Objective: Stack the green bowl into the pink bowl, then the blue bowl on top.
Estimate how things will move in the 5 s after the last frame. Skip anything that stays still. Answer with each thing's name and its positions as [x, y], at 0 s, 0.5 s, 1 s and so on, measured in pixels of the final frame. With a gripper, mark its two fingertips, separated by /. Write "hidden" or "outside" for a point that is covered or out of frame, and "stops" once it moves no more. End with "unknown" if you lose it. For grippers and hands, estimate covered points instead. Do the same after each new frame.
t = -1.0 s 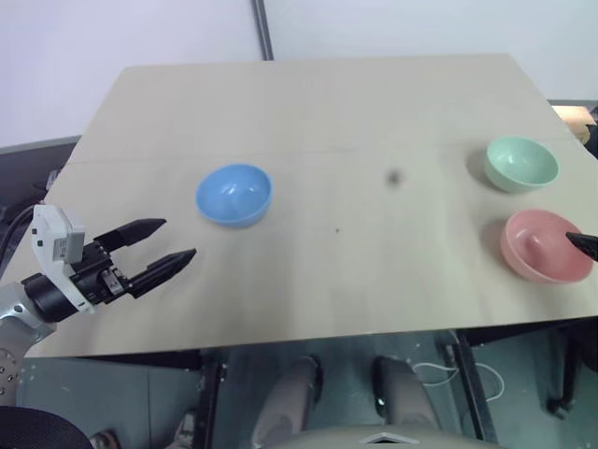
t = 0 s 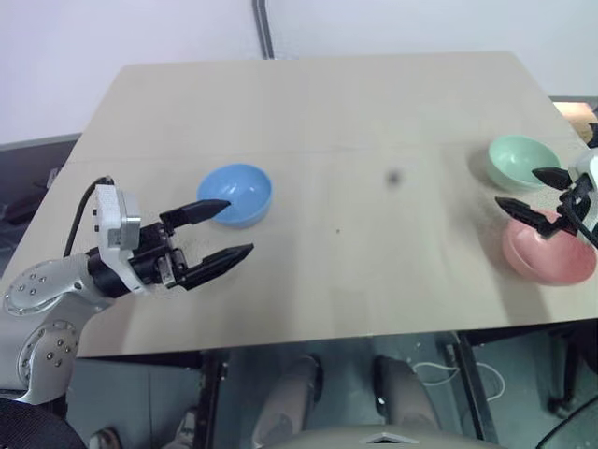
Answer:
pink bowl: [548, 247] [548, 247] [523, 227] [416, 208] [346, 204] [338, 203] stops
green bowl: [520, 164] [520, 164] [520, 164] [520, 164] [520, 164] [519, 162] [493, 152] [385, 127] [315, 201] [335, 200] [336, 197]
blue bowl: [229, 195] [229, 195] [229, 195] [229, 195] [229, 195] [229, 195] [229, 195] [229, 195] [229, 195] [229, 195] [267, 190]
left gripper: [231, 202]/[254, 245] [262, 222]/[265, 285] [264, 231]/[265, 294] [255, 238]/[259, 297] [248, 237]/[255, 293] [250, 229]/[261, 283] [245, 227]/[260, 277] [219, 208]/[245, 244] [203, 199]/[235, 231] [206, 199]/[231, 226] [254, 194]/[264, 219]
right gripper: [494, 198]/[532, 171] [487, 240]/[526, 218] [478, 238]/[498, 229] [387, 241]/[403, 221] [352, 238]/[372, 204] [453, 177]/[487, 159] [460, 173]/[474, 164] [360, 166]/[378, 154] [319, 223]/[329, 181] [363, 230]/[377, 187] [378, 225]/[398, 183]

